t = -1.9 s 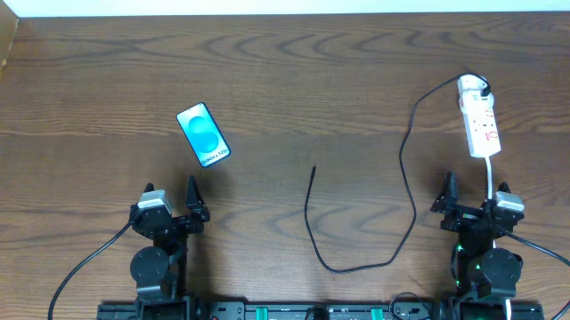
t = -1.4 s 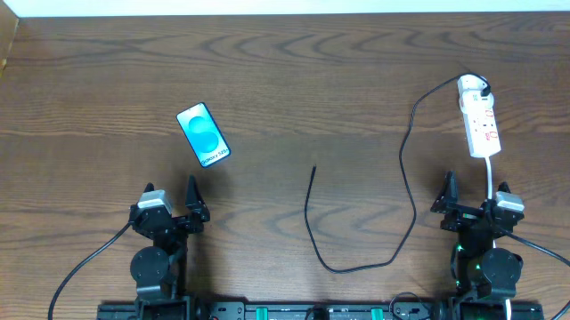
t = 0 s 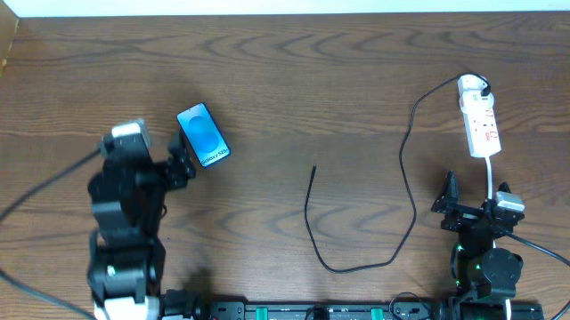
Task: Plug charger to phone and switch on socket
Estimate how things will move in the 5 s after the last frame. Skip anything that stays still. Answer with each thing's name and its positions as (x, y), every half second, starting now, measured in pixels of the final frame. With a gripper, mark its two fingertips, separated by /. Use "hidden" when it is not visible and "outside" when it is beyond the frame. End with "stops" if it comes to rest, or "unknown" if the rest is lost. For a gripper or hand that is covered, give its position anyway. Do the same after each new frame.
robot's left gripper: (139, 138)/(182, 132) (141, 99)/(181, 88) (156, 95)/(191, 80) (157, 103)/(190, 84) (168, 106)/(201, 88) (175, 127)/(211, 109) (175, 129)/(212, 111) (176, 132)/(212, 113) (181, 139)/(216, 121) (183, 141)/(217, 123) (184, 146)/(218, 128)

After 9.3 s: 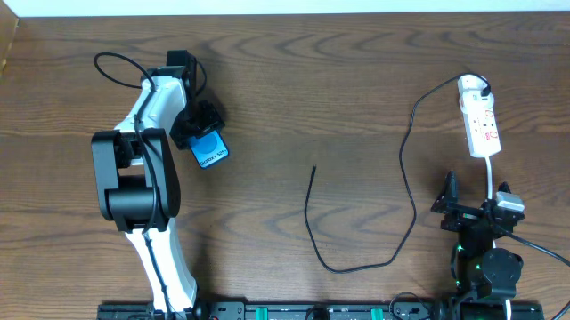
blue-screen smartphone: (202, 135) (199, 126) (215, 115) (245, 105) (259, 100) stops
robot's left gripper: (191, 145)/(215, 132) (187, 131)/(212, 117) (202, 119)/(226, 101) (245, 115)/(256, 85) (261, 112)/(265, 77) stops

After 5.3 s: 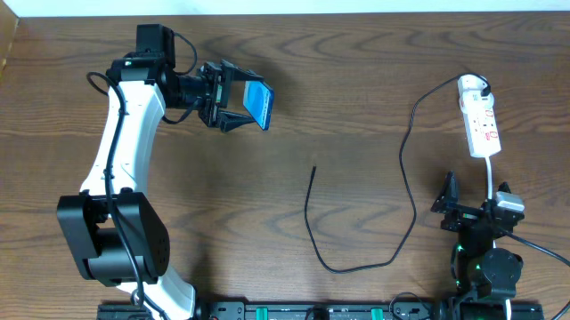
blue-screen smartphone: (256, 102) (257, 104) (266, 102) (265, 98) (262, 100) (284, 111) (297, 116) (312, 121) (330, 128) (335, 131) (336, 132)
robot's left gripper: (256, 114)/(262, 81) (258, 117)/(266, 84) (264, 112)/(273, 80) (263, 107)/(272, 76) (260, 109)/(272, 80) (281, 122)/(297, 95) (294, 130)/(310, 101) (309, 135)/(326, 106) (324, 142)/(342, 114) (330, 141)/(349, 113) (327, 140)/(346, 112)
robot's right gripper: (451, 173)/(498, 184) (451, 173)/(498, 184) (447, 168)/(495, 173) (434, 145)/(481, 146) (402, 123)/(437, 124) (377, 128)/(403, 138) (336, 136)/(363, 137) (328, 138)/(358, 141) (325, 138)/(356, 141) (331, 139)/(350, 142) (335, 138)/(347, 139)

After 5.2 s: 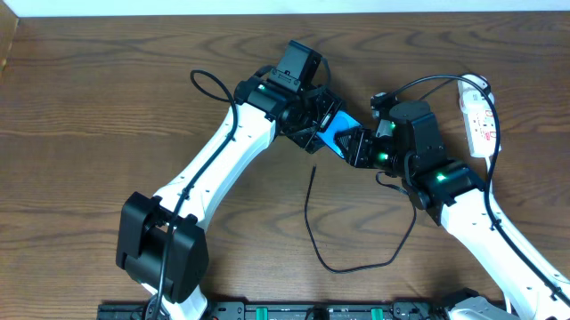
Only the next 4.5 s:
blue-screen smartphone: (336, 132) (340, 136) (343, 137) (353, 132) (355, 120) (341, 109) (333, 103) (331, 97) (330, 90) (330, 89)
robot's left gripper: (328, 140)/(346, 112) (330, 142)/(350, 115) (337, 129)/(345, 118) (319, 125)/(333, 100) (314, 123)/(328, 96) (316, 116)/(334, 81) (320, 102)/(337, 66) (308, 93)/(320, 60) (310, 85)/(319, 58) (314, 77)/(318, 65)
robot's right gripper: (335, 136)/(346, 138) (338, 136)/(343, 136) (340, 140)/(340, 140) (354, 133)/(354, 133) (357, 116)/(357, 116) (343, 112)/(343, 112) (338, 105)/(338, 105) (339, 99)/(339, 99) (341, 95)/(341, 95) (340, 94)/(340, 94)

